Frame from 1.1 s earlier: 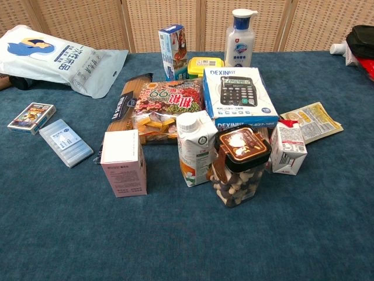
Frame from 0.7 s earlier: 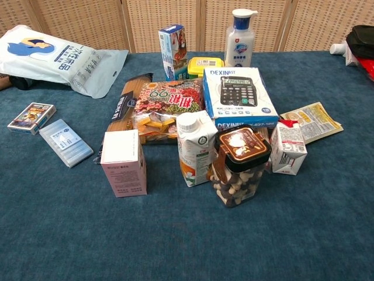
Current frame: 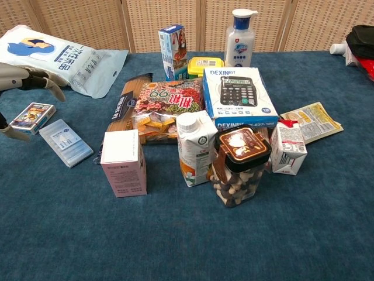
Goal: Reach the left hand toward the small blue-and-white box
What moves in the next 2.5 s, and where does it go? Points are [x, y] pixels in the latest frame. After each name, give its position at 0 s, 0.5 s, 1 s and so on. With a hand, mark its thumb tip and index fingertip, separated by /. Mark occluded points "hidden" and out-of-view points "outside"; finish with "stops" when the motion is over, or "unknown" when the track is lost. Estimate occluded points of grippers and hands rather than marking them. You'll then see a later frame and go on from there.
blue-and-white translucent plastic box: [66, 143] [66, 143] [65, 142] [61, 137] [48, 106] [27, 50]
five-fingered robot hand: [29, 139]/[64, 100] [45, 146]/[81, 107] [55, 155]/[91, 119] [59, 153]/[88, 122] [51, 125]/[70, 94] [28, 73]/[44, 36]

